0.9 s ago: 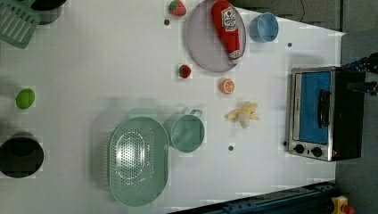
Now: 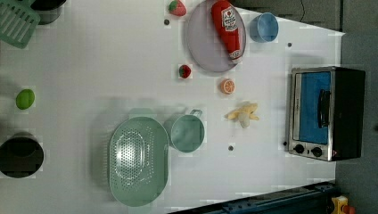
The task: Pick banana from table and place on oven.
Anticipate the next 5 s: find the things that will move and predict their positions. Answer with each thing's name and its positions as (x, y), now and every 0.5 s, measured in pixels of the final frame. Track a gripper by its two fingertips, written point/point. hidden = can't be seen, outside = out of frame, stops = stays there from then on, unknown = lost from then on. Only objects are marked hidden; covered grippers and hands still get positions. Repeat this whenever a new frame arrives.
peeled toy banana: (244, 114) (244, 114) (244, 114) (244, 114) (244, 113) (250, 111) (291, 97) (342, 86) (365, 92) (360, 106) (355, 107)
black robot gripper: outside (289, 98)/(306, 120) (256, 107)/(272, 126) (240, 111)/(255, 128) (232, 115)/(243, 126) (240, 117)/(246, 122) (278, 104)/(283, 110) (331, 91)/(337, 96) (355, 95)/(361, 101) (351, 109)/(358, 117) (349, 109)/(358, 123)

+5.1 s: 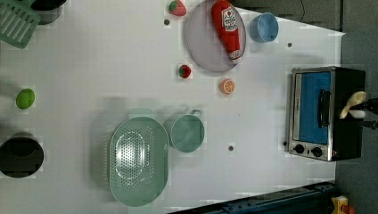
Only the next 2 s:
black robot gripper: (349, 108)/(358, 124) (352, 105)/(366, 123) (349, 90)/(367, 109) (347, 90)/(363, 114) (346, 90)/(361, 117)

